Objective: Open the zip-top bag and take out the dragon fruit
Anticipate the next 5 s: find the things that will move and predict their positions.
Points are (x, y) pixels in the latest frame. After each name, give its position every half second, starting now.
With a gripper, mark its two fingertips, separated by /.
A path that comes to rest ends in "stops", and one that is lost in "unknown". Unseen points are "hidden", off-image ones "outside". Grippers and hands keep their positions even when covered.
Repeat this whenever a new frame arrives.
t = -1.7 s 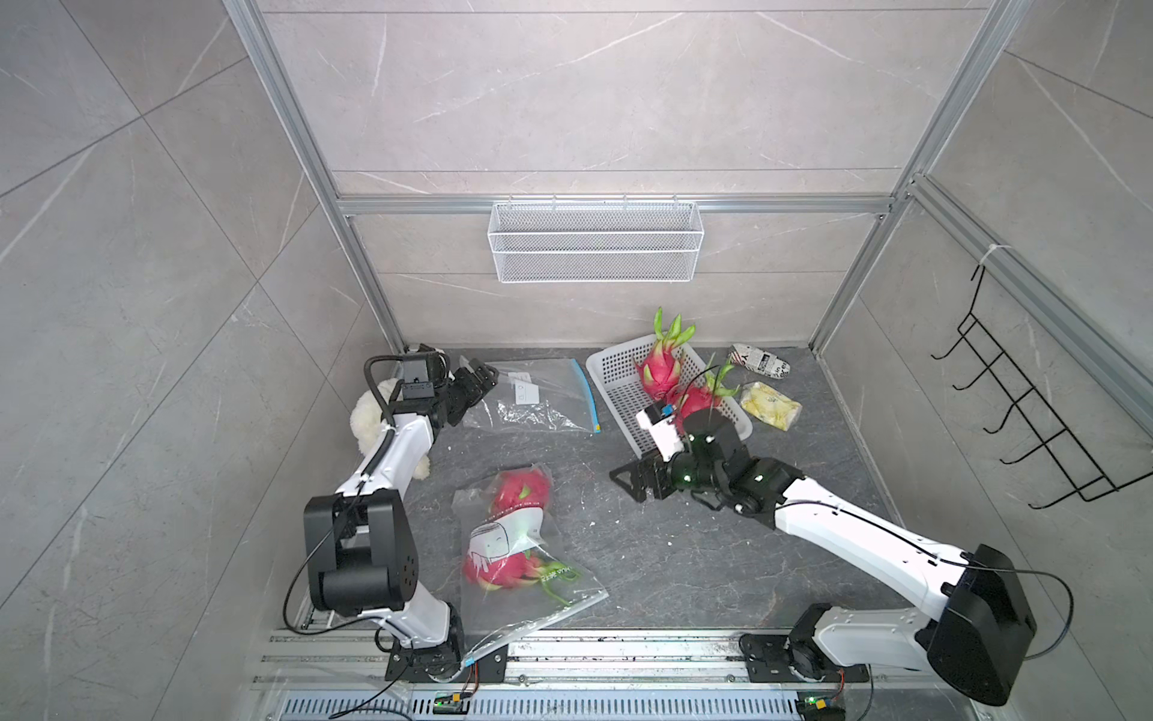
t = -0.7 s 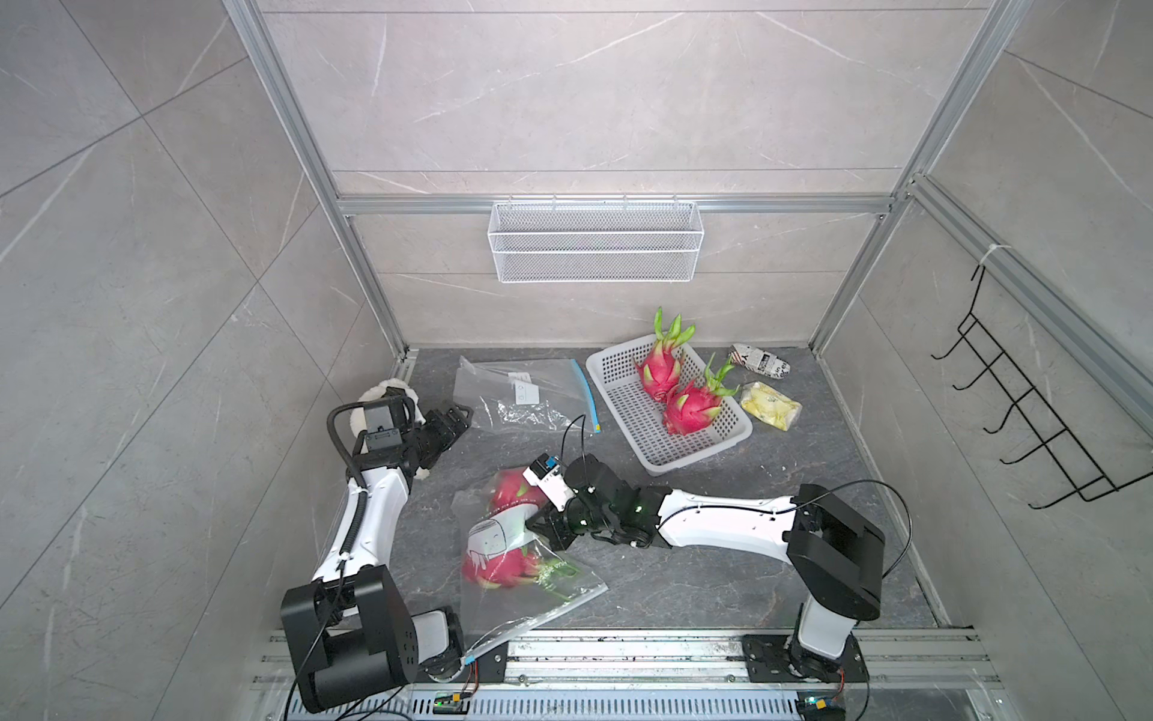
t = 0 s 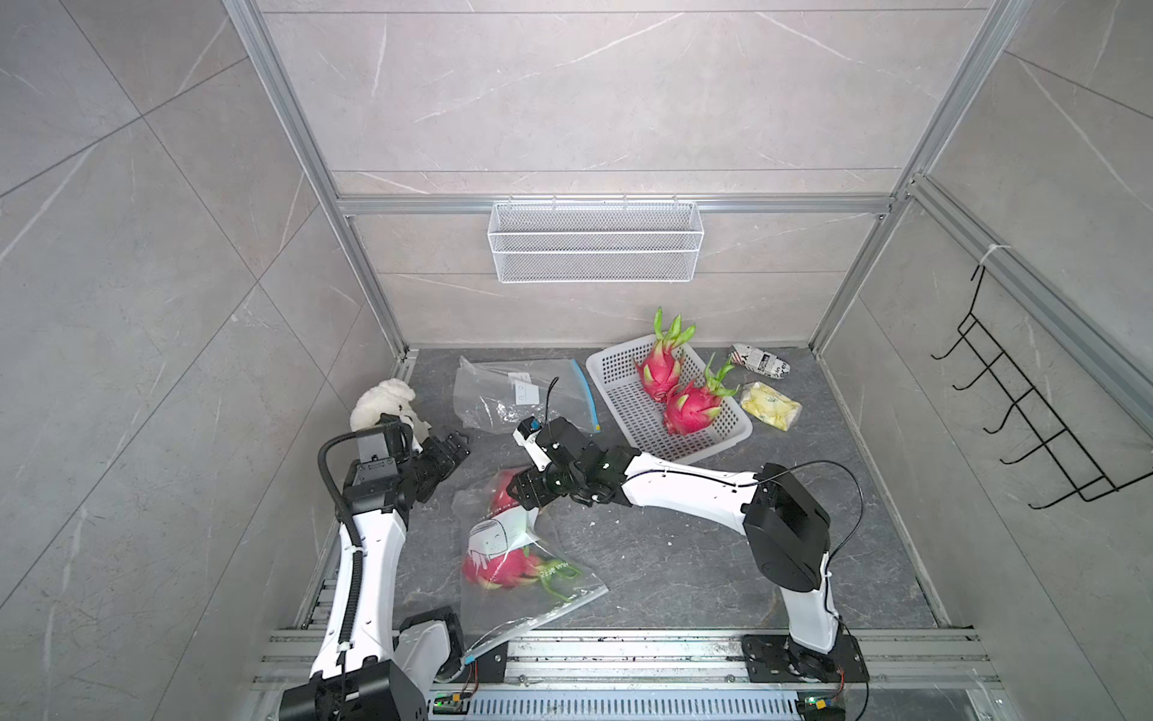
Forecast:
clear zip-top bag for fruit: (517, 562) (517, 557) (525, 514) (537, 456) (537, 456) (534, 451) (539, 447) stops
dragon fruit with long green leaves: (512, 568) (513, 564) (521, 524) (531, 467) (530, 467) (528, 465) (537, 460) (545, 457) stops
pink dragon fruit: (513, 496) (509, 493) (513, 462) (523, 416) (525, 415) (528, 413) (540, 413) (550, 413) stops
empty clear zip-top bag: (526, 395) (526, 395) (525, 386) (523, 370) stops
robot's left gripper: (442, 470)/(471, 438) (441, 490)/(472, 457) (450, 485)/(478, 453) (472, 503)/(494, 471) (494, 523)/(498, 494) (497, 480)/(497, 479) (511, 448)/(512, 447) (517, 457)/(517, 456) stops
robot's right gripper: (508, 491)/(534, 475) (514, 525)/(532, 516) (517, 460)/(518, 460) (531, 414)/(545, 411) (553, 407)/(574, 394) (554, 485)/(569, 460) (527, 494)/(536, 461) (504, 503)/(513, 480) (513, 494)/(521, 479) (509, 499)/(517, 484) (510, 483)/(515, 475)

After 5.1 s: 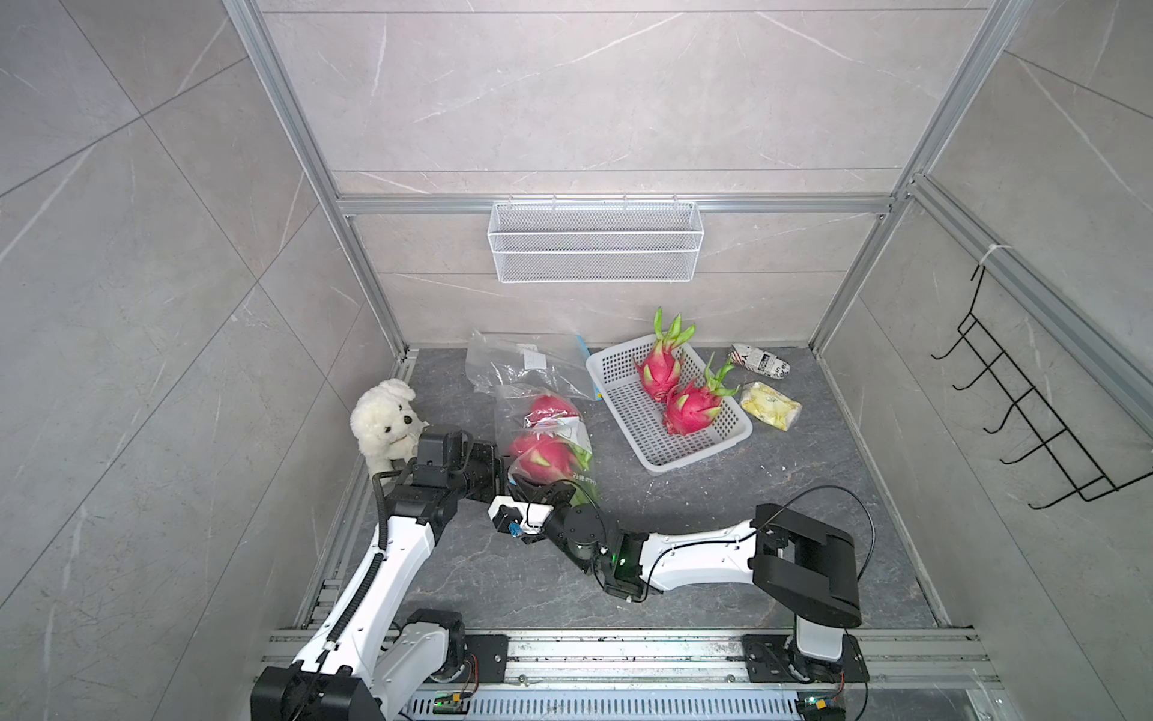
clear zip-top bag for fruit: (546, 445) (546, 445) (555, 444) (569, 440) (578, 443) (589, 445) stops
dragon fruit with long green leaves: (546, 460) (546, 460) (553, 458) (568, 452) (577, 455) (591, 460) stops
pink dragon fruit: (551, 415) (552, 415) (557, 415) (560, 413) (561, 413) (571, 422) stops
robot's left gripper: (515, 459)/(515, 458) (516, 459)/(516, 458) (499, 443)/(515, 408) (506, 420)/(543, 428) (540, 416)/(564, 442) (573, 418)/(586, 446) (585, 413)/(593, 445) (595, 408)/(601, 436) (612, 431)/(612, 432) stops
robot's right gripper: (510, 483)/(514, 475) (512, 479)/(514, 476) (535, 463)/(537, 460) (566, 423)/(568, 420) (569, 423)/(570, 419) (589, 424)/(591, 420) (596, 427)/(597, 424) (598, 429)/(599, 426) (604, 419)/(606, 416) stops

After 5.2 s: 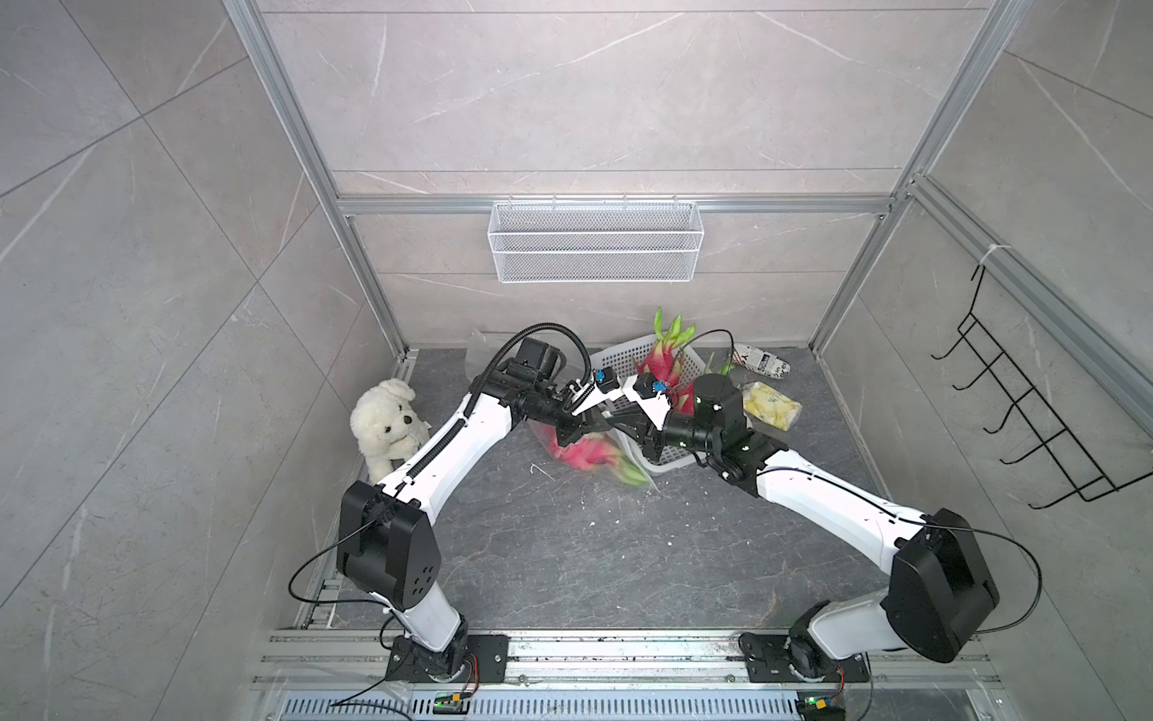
clear zip-top bag for fruit: (589, 442) (587, 443) (584, 451) (583, 450) (575, 440) (575, 440) (575, 440) (569, 433) (568, 420) (566, 443) (566, 451)
dragon fruit with long green leaves: (589, 452) (585, 452) (580, 458) (580, 459) (573, 447) (573, 447) (573, 447) (568, 436) (564, 427) (562, 447) (563, 455)
robot's left gripper: (609, 425)/(609, 426) (599, 420)/(599, 421) (589, 418)/(589, 418) (586, 419)/(586, 420) (579, 403)/(579, 404) (577, 404)/(578, 404) (576, 405)/(576, 405) (569, 392)/(570, 392) (563, 375)/(563, 376) (558, 402)/(558, 402) (559, 414)/(559, 414)
robot's right gripper: (609, 420)/(611, 417) (605, 420)/(606, 417) (599, 429)/(600, 426) (597, 448)/(599, 445) (606, 469)/(608, 467) (612, 477)/(614, 475) (616, 485)/(618, 483) (620, 506)/(623, 502) (630, 522)/(640, 510) (625, 444)/(635, 434) (582, 465)/(584, 463)

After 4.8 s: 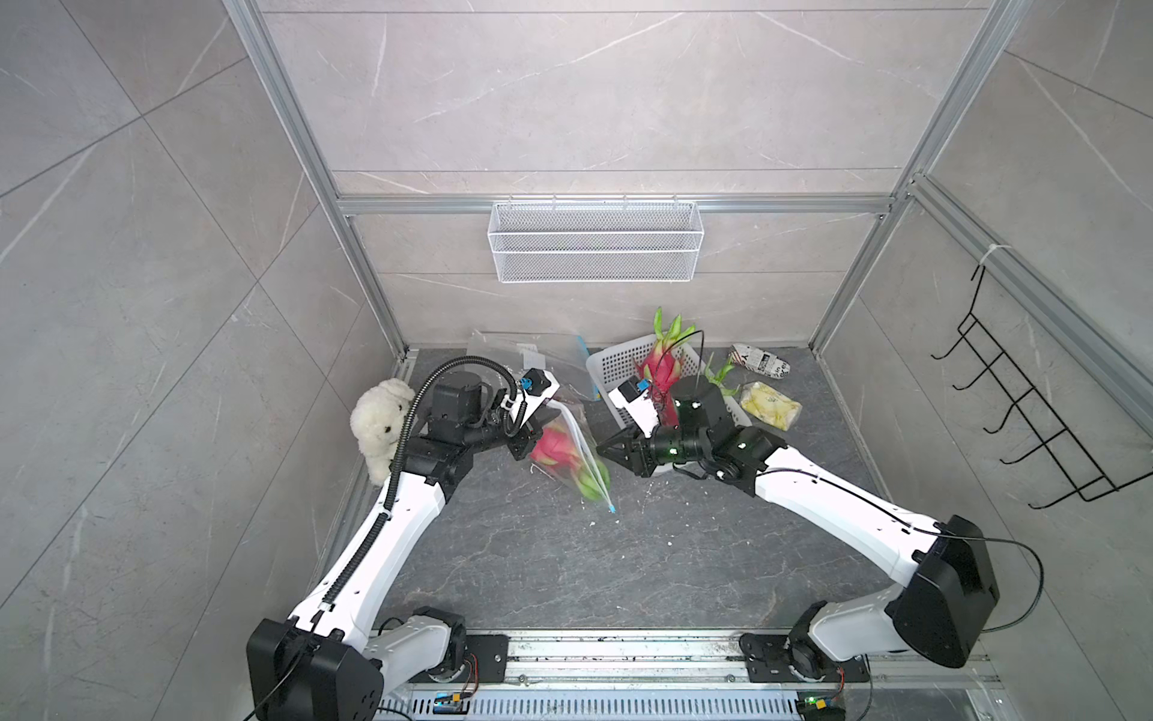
robot's left gripper: (558, 412)/(558, 412) (559, 415)/(559, 415) (558, 414)/(559, 415) (558, 417)/(558, 418) (558, 417)/(558, 418) (532, 399)/(567, 425) (527, 452)/(557, 444) (562, 447)/(587, 445) (571, 448)/(592, 450) (580, 446)/(591, 447) (580, 449)/(581, 449)
robot's right gripper: (597, 450)/(601, 446) (584, 460)/(585, 459) (590, 452)/(592, 450) (590, 436)/(601, 426) (581, 446)/(585, 441) (578, 443)/(578, 442) (573, 434)/(574, 434) (575, 430)/(576, 429) (576, 426)/(577, 426) stops

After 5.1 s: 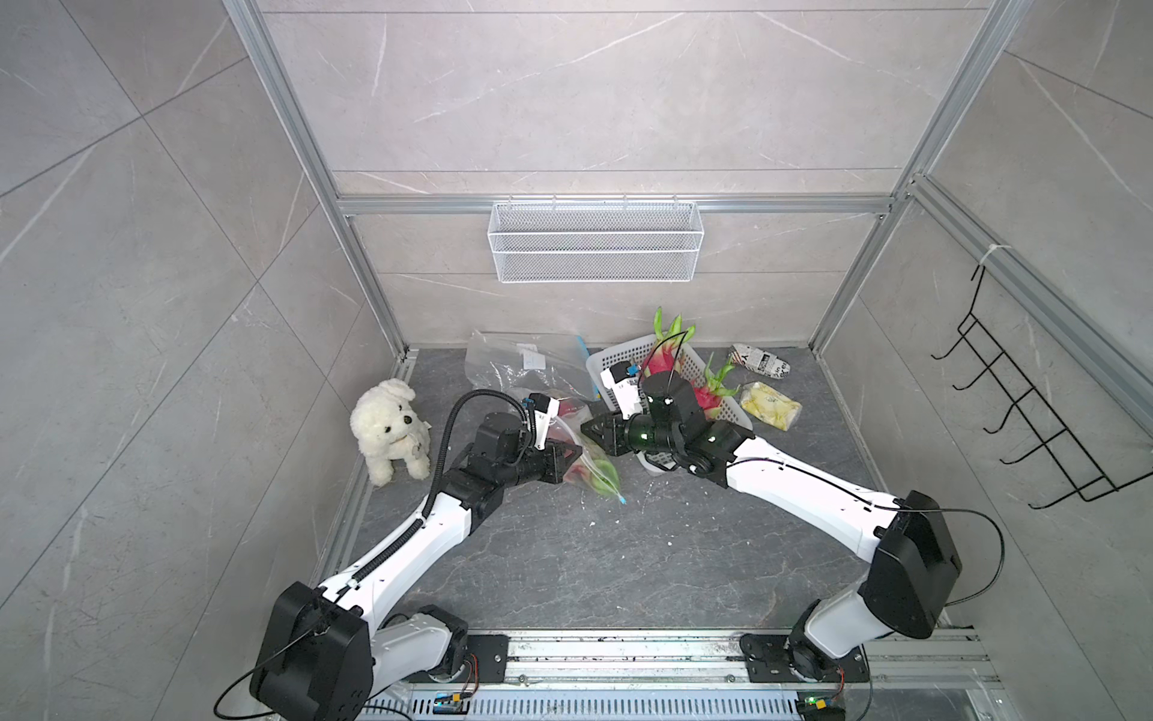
dragon fruit with long green leaves: (576, 458) (575, 460) (573, 453) (572, 446) (571, 443) (570, 448) (566, 451) (564, 454) (560, 454) stops
robot's left gripper: (580, 450)/(580, 450) (576, 453)/(577, 453) (576, 456)/(576, 456) (571, 455)/(572, 455) (568, 454)/(569, 455) (571, 454)/(572, 454) (560, 444)/(561, 444) (563, 437)/(564, 438) (572, 435)/(572, 435) (572, 434)/(573, 434) (569, 414)/(569, 415)
robot's right gripper: (581, 428)/(587, 427) (590, 471)/(599, 464) (580, 479)/(594, 469) (583, 448)/(586, 448) (615, 425)/(621, 425) (564, 440)/(566, 439) (553, 430)/(557, 428) (562, 455)/(579, 444) (559, 459)/(579, 451) (556, 456)/(563, 455) (536, 445)/(543, 444)

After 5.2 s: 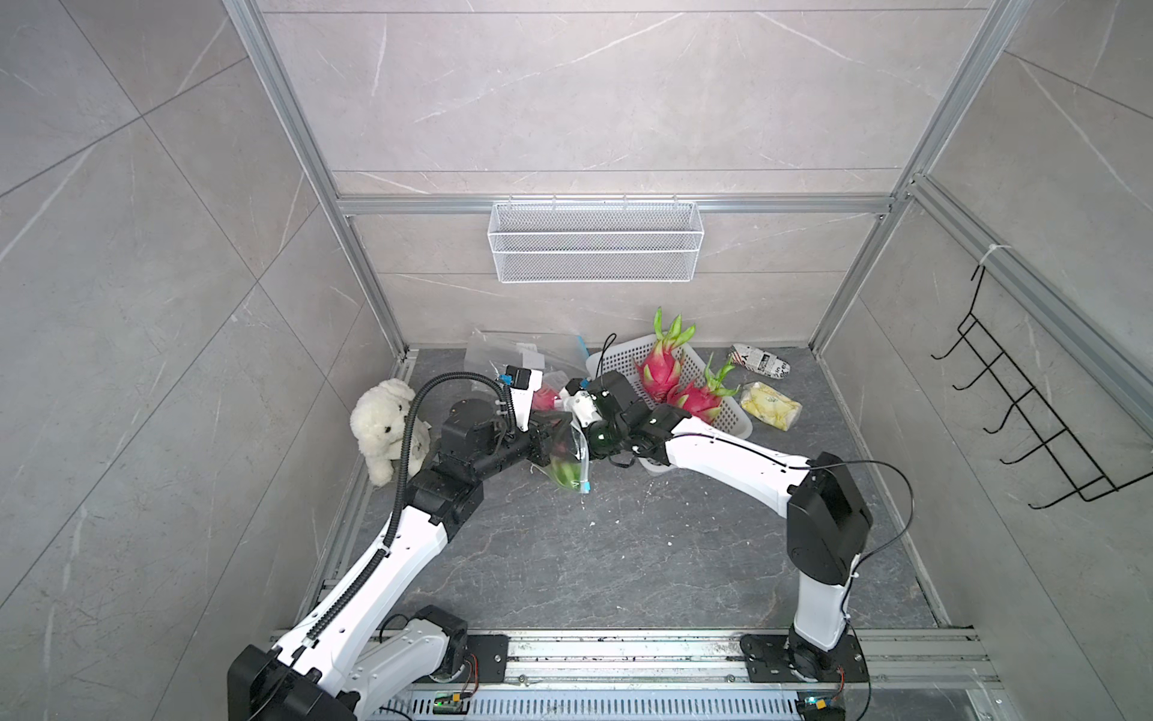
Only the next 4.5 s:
clear zip-top bag for fruit: (553, 434) (591, 429) (597, 424) (595, 419) (590, 414) (585, 417) (585, 423) (587, 430) (588, 443) (591, 453)
dragon fruit with long green leaves: (555, 447) (593, 431) (603, 419) (602, 411) (596, 406) (591, 409) (591, 416) (597, 425) (610, 450) (616, 468)
pink dragon fruit: (548, 407) (580, 407) (577, 418) (570, 415) (565, 412) (563, 413) (563, 416) (565, 419) (570, 420) (574, 424)
robot's left gripper: (569, 415)/(570, 415) (554, 416)/(590, 423) (518, 438)/(547, 421) (522, 441)/(527, 408) (552, 438)/(545, 402) (555, 428)/(548, 407) (557, 430)/(557, 429) (547, 433)/(547, 432) (544, 419)/(543, 418) (545, 422)/(545, 422)
robot's right gripper: (552, 449)/(560, 448) (594, 449)/(602, 448) (608, 439)/(613, 439) (601, 433)/(605, 433) (595, 433)/(599, 433) (588, 436)/(591, 437) (591, 436)/(595, 437) (596, 446)/(602, 447) (613, 471)/(618, 473) (622, 487)/(628, 489)

